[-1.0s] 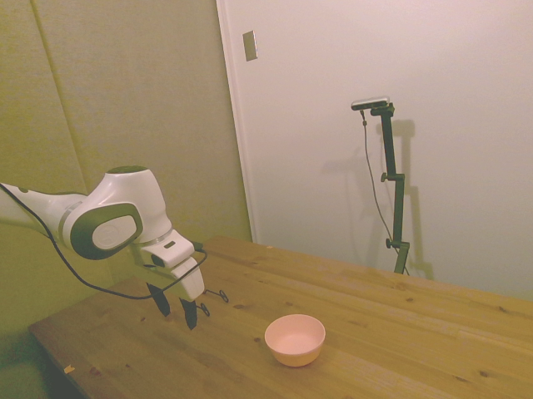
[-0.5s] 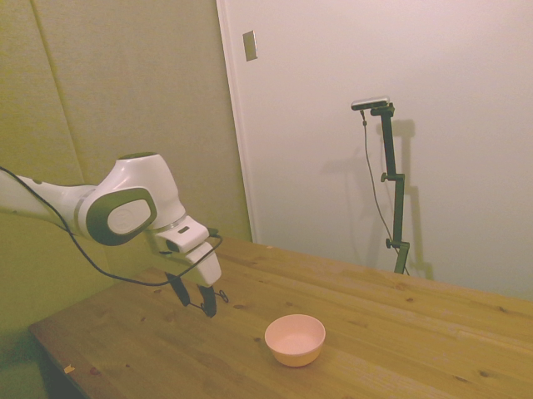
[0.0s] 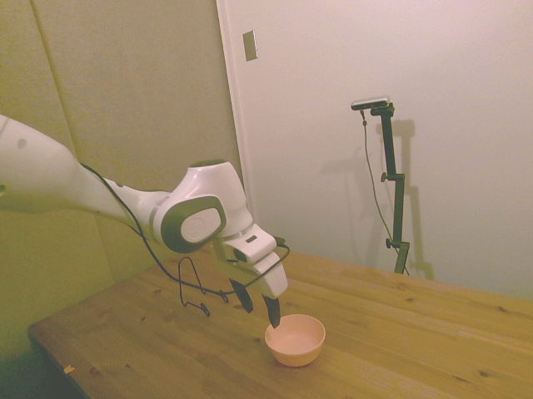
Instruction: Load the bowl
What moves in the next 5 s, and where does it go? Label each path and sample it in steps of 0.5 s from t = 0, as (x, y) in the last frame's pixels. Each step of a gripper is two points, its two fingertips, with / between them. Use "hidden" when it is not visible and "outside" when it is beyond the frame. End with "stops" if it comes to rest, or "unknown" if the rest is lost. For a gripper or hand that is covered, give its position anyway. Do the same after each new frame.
pink bowl: (295, 340) (295, 340) (295, 340) (296, 339) (287, 327) (234, 277) (205, 261) (201, 267) (197, 273) (197, 278) (200, 283)
gripper: (274, 321)/(251, 307) (289, 336)/(267, 321) (291, 338)/(272, 325) (286, 333)/(277, 327) (277, 320)/(277, 320) (225, 264)/(225, 264) (194, 242)/(194, 242) (191, 246)/(191, 246) (185, 253)/(185, 253) (184, 257)/(184, 257) (188, 263)/(188, 263)

